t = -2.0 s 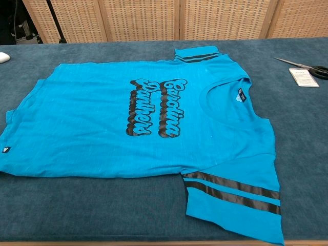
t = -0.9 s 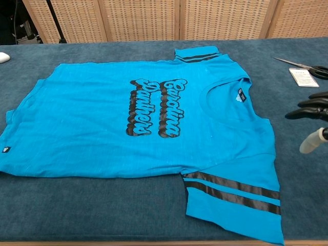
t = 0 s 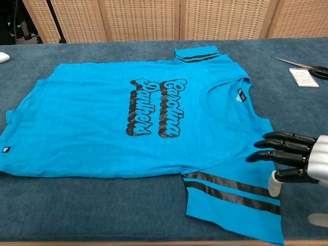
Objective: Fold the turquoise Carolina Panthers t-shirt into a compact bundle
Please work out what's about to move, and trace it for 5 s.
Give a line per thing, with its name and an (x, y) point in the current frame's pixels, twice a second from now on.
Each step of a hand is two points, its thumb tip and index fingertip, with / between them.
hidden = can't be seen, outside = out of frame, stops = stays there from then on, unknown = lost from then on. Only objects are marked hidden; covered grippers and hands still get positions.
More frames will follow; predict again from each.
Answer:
right robot hand: (309, 219)/(274, 195) (297, 218)/(263, 195) (290, 217)/(252, 193) (273, 207)/(244, 186) (264, 202)/(244, 191) (260, 198)/(255, 195) (261, 199)/(259, 197) (265, 203)/(264, 201) (267, 198)/(265, 196) (269, 192)/(267, 189) (269, 192)/(267, 189)

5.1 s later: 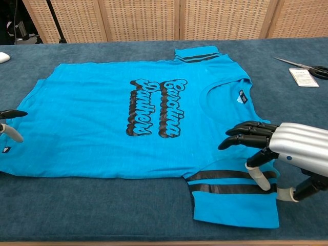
turquoise Carolina Panthers t-shirt: (151, 128) (151, 128) (151, 128) (152, 127) (155, 134) (155, 159) (158, 168) (160, 172) (162, 175) (163, 170) (166, 141)
left robot hand: (0, 171)/(22, 140) (1, 168)/(24, 149) (4, 165)/(7, 161) (2, 157)/(5, 154) (0, 161)/(0, 158) (0, 192)/(0, 188) (0, 218)/(0, 213) (0, 235)/(0, 231) (0, 244)/(0, 241) (0, 221)/(0, 216) (2, 147)/(3, 142)
right robot hand: (270, 192)/(268, 189) (270, 191)/(268, 187) (270, 189)/(268, 185) (270, 189)/(268, 184) (291, 200)/(289, 196) (327, 245)/(326, 245) (327, 245)/(327, 245) (327, 245)/(327, 245) (327, 245)/(327, 245) (327, 222)/(327, 220) (320, 109)/(320, 101)

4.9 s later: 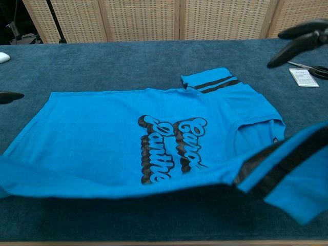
turquoise Carolina Panthers t-shirt: (165, 147) (169, 117) (153, 110) (155, 107) (157, 106) (156, 105) (154, 106) (150, 111) stops
left robot hand: (0, 161)/(0, 156) (11, 88)/(14, 84) (32, 81)/(35, 76) (45, 83)/(50, 68) (47, 90)/(56, 51) (4, 72)/(9, 23) (0, 74)/(5, 29) (0, 76)/(6, 32) (0, 79)/(2, 35) (0, 109)/(3, 66) (0, 129)/(10, 88)
right robot hand: (327, 126)/(327, 118) (289, 44)/(286, 33) (244, 46)/(245, 37) (234, 47)/(236, 39) (232, 47)/(236, 40) (232, 45)/(237, 39) (243, 46)/(234, 10) (251, 39)/(245, 0) (252, 33)/(249, 0) (281, 40)/(284, 0) outside

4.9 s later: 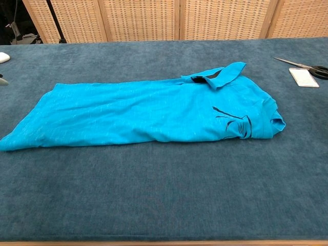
turquoise Carolina Panthers t-shirt: (150, 111) (150, 111) (150, 111) (150, 111) (149, 111) (147, 111) (127, 115) (94, 121) (73, 126) (69, 127) (70, 127)
left robot hand: (0, 126)/(8, 84) (0, 142)/(19, 104) (11, 149)/(30, 117) (20, 149)/(29, 131) (16, 146)/(16, 141) (6, 139)/(5, 135) outside outside outside outside outside

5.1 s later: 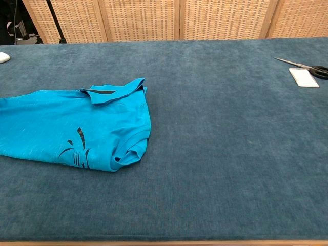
turquoise Carolina Panthers t-shirt: (70, 127) (80, 126) (83, 129) stops
left robot hand: outside (92, 90)/(96, 83) (114, 148)/(120, 142) (119, 154)/(148, 95) (100, 104)/(123, 43) (82, 81)/(101, 42) (79, 87)/(96, 68) (84, 94)/(99, 81) (89, 99)/(103, 88) (91, 97)/(98, 95) (92, 90)/(96, 90)

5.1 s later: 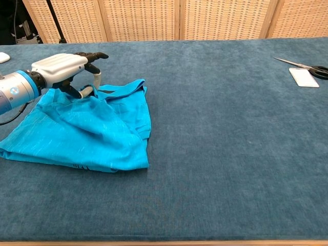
left robot hand: (92, 89)/(96, 89) (91, 81)/(95, 81) (92, 76)/(97, 71) (91, 72)/(98, 48) (93, 84)/(107, 61) (92, 103)/(107, 84) (96, 111)/(108, 97) (101, 113)/(111, 101) (101, 112)/(109, 103) (102, 111)/(107, 105) (102, 106)/(107, 101)

